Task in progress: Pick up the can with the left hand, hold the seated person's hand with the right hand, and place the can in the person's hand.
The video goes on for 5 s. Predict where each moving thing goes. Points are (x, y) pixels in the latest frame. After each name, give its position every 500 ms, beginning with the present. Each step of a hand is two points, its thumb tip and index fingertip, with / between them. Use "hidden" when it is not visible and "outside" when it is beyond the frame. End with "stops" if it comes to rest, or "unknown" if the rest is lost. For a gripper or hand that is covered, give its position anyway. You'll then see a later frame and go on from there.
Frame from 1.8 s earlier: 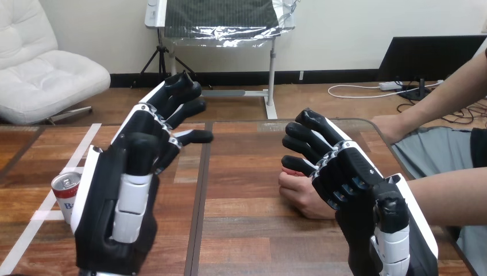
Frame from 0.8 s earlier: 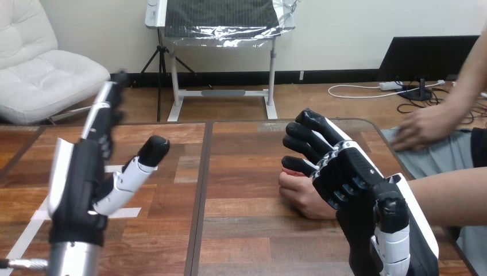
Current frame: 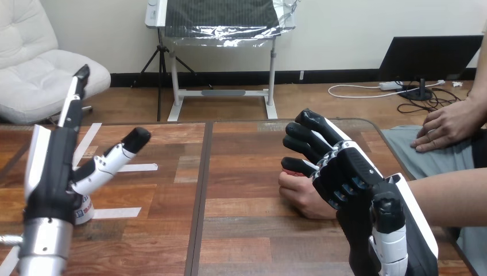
left robot hand: (145, 132)/(86, 66) (134, 134)/(74, 73) (124, 142)/(63, 85) (116, 151)/(56, 98) (109, 159)/(51, 110) (103, 167)/(47, 122) (104, 176)/(50, 134) (105, 183)/(53, 146) (107, 187)/(58, 153) (110, 192)/(64, 160) (108, 194)/(69, 162)
human hand on the right: (432, 145)/(415, 149) (433, 146)/(414, 151) (432, 149)/(411, 154) (421, 148)/(402, 150) (403, 142)/(387, 141) (388, 138)/(376, 133) (387, 141)/(373, 134) stops

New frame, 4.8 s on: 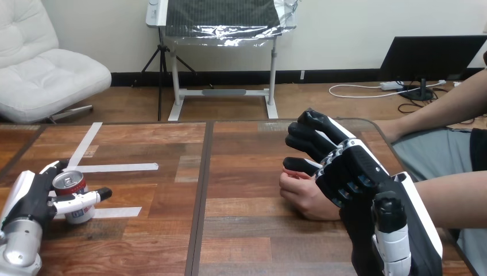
red and white can: (73, 197) (73, 197) (73, 197) (73, 197) (73, 198) (75, 198) (76, 198) (79, 196) (87, 185) (96, 174) (107, 170)
left robot hand: (110, 192)/(67, 161) (106, 198)/(71, 165) (103, 199)/(74, 167) (100, 195)/(72, 168) (98, 194)/(72, 169) (100, 193)/(72, 170) (101, 193)/(73, 171) (104, 190)/(75, 170) (112, 181)/(82, 158) (120, 172)/(89, 147) (131, 170)/(102, 142)
right robot hand: (388, 197)/(302, 116) (390, 197)/(303, 115) (392, 197)/(304, 116) (393, 197)/(304, 116) (392, 198)/(304, 117) (390, 198)/(303, 117) (389, 199)/(303, 117) (385, 199)/(303, 117) (369, 197)/(302, 117) (353, 194)/(302, 117) (341, 198)/(306, 122)

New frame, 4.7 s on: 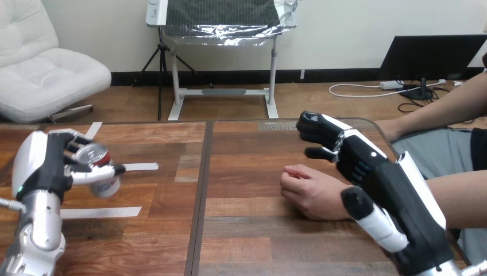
red and white can: (99, 170) (112, 170) (124, 169) (136, 167) (145, 156) (143, 144) (142, 133) (140, 122) stops
left robot hand: (123, 168)/(91, 142) (137, 170)/(108, 142) (150, 172)/(126, 141) (163, 172)/(141, 138) (170, 163)/(148, 126) (169, 153)/(148, 114) (169, 143)/(147, 102) (168, 133)/(146, 90) stops
right robot hand: (347, 194)/(301, 117) (338, 201)/(309, 125) (329, 209)/(317, 133) (323, 215)/(325, 139) (335, 217)/(336, 139) (341, 213)/(341, 136) (346, 210)/(345, 133) (352, 206)/(349, 130) (352, 216)/(345, 144) (352, 226)/(340, 157) (353, 227)/(341, 161)

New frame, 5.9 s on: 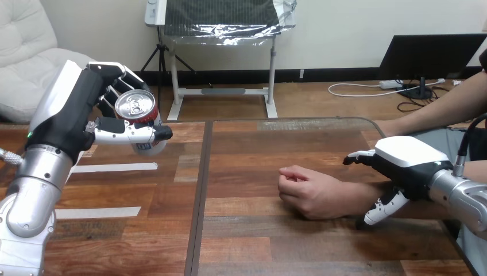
right robot hand: (358, 225)/(344, 162) (361, 227)/(347, 165) (365, 229)/(352, 169) (367, 231)/(354, 173) (368, 232)/(355, 176) (369, 233)/(357, 180) (366, 232)/(356, 181) (363, 231)/(355, 180) stops

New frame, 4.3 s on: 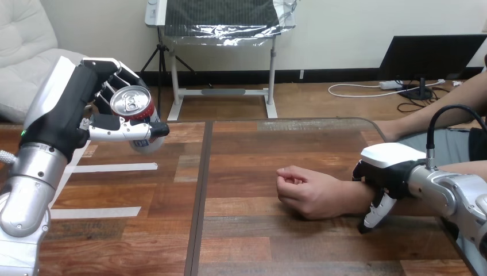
red and white can: (137, 119) (137, 119) (137, 120) (137, 120) (141, 120) (148, 124) (162, 124) (177, 125) (191, 126) (206, 128) (220, 131)
left robot hand: (168, 130)/(146, 87) (167, 130)/(145, 88) (167, 130)/(145, 88) (168, 130)/(146, 88) (171, 130)/(148, 88) (177, 133)/(155, 91) (189, 131)/(168, 92) (202, 132)/(180, 93) (215, 132)/(193, 94) (229, 133)/(207, 97) (243, 135)/(221, 101)
right robot hand: (361, 229)/(353, 179) (361, 229)/(352, 179) (361, 228)/(352, 179) (358, 228)/(352, 179) (356, 226)/(353, 178) (353, 220)/(352, 173) (346, 209)/(347, 161) (338, 200)/(339, 151) (330, 191)/(331, 142) (327, 190)/(328, 140) (323, 189)/(324, 139)
human hand on the left: (277, 171)/(289, 183) (277, 171)/(288, 183) (277, 172)/(288, 183) (277, 172)/(288, 183) (276, 171)/(285, 182) (272, 168)/(267, 179) (268, 152)/(247, 176) (262, 135)/(234, 172) (256, 117)/(221, 168) (254, 113)/(216, 168) (252, 108)/(212, 167)

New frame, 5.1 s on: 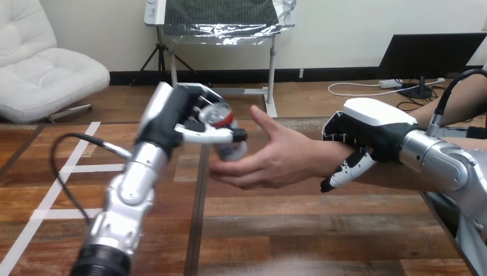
red and white can: (223, 131) (243, 141) (252, 142) (257, 140) (261, 137) (263, 136) (263, 137) stops
left robot hand: (246, 135)/(224, 101) (267, 144)/(247, 112) (275, 143)/(254, 112) (281, 142)/(260, 110) (285, 140)/(265, 108) (287, 139)/(267, 107) (284, 129)/(266, 102) (280, 120)/(264, 98) (277, 111)/(263, 93) (262, 116)/(255, 99) (247, 121)/(247, 106)
right robot hand: (323, 189)/(323, 139) (320, 188)/(322, 139) (320, 188)/(323, 140) (321, 189)/(325, 142) (322, 189)/(326, 142) (322, 188)/(327, 141) (316, 183)/(319, 137) (309, 178)/(310, 133) (303, 172)/(302, 130) (309, 163)/(301, 121) (314, 153)/(301, 112)
human hand on the left: (252, 108)/(211, 167) (250, 105)/(215, 156) (256, 104)/(232, 153) (263, 101)/(237, 151) (268, 100)/(240, 149) (272, 97)/(242, 146) (273, 99)/(242, 145) (275, 101)/(243, 143) (276, 104)/(243, 142) (275, 104)/(241, 140) (273, 105)/(239, 137)

